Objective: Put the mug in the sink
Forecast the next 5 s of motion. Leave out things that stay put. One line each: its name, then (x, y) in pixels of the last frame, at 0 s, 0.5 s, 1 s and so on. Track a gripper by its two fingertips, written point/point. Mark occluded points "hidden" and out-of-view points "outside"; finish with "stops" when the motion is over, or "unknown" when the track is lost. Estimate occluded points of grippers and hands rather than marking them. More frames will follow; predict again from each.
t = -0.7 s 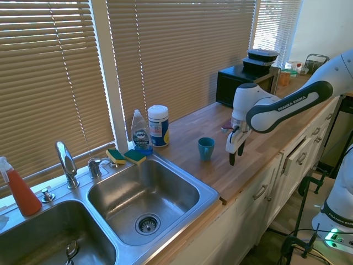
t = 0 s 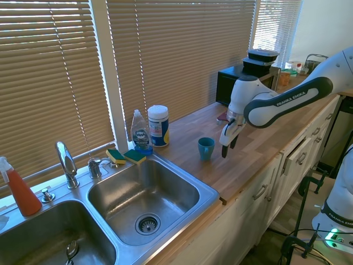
teal mug: (206, 149) (206, 149) (206, 149) (206, 149) (206, 149) (205, 149) (203, 149) (192, 152) (175, 157) (159, 175) (150, 196)
gripper: (231, 146)/(223, 154) (216, 136)/(206, 143) (207, 143)/(197, 150) (205, 150)/(195, 157) (203, 151)/(196, 156) (202, 152)/(198, 154) (199, 152)/(199, 152) (193, 149)/(193, 149) (169, 164)/(169, 164) (154, 180)/(153, 180) (146, 201)/(146, 201)

